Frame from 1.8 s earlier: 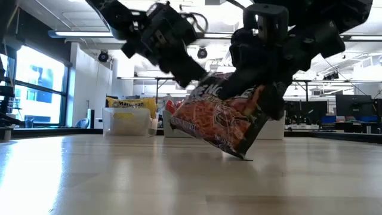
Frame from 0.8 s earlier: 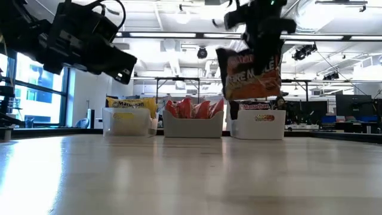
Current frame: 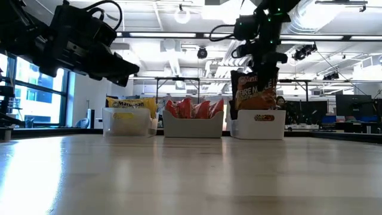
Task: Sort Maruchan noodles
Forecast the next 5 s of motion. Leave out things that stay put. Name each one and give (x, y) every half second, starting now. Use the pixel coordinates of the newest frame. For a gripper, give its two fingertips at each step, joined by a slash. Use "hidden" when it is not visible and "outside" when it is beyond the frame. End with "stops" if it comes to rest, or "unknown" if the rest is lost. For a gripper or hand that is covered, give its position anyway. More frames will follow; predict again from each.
black and orange Maruchan Fire noodle packet: (255, 94) (256, 104) (258, 116) stops
robot's left gripper: (139, 69)/(138, 69) (141, 68)/(141, 67) (142, 68)/(141, 68) (142, 67)/(142, 67) (138, 50)/(138, 50) (135, 56)/(135, 56) (137, 57)/(137, 57) (131, 69)/(131, 69) (123, 73)/(123, 73) (115, 69)/(115, 69) (104, 54)/(104, 54)
robot's right gripper: (259, 91)/(257, 91) (264, 100)/(261, 101) (263, 112)/(260, 111) (260, 85)/(259, 85) (238, 66)/(238, 66) (252, 62)/(252, 62) (272, 58)/(272, 58) (282, 63)/(282, 63) (290, 57)/(290, 57) (290, 63)/(290, 63) (290, 63)/(290, 63)

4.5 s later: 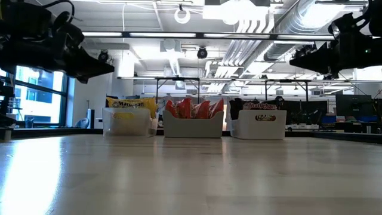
robot's left gripper: (115, 69)/(115, 69) (104, 54)/(104, 54) stops

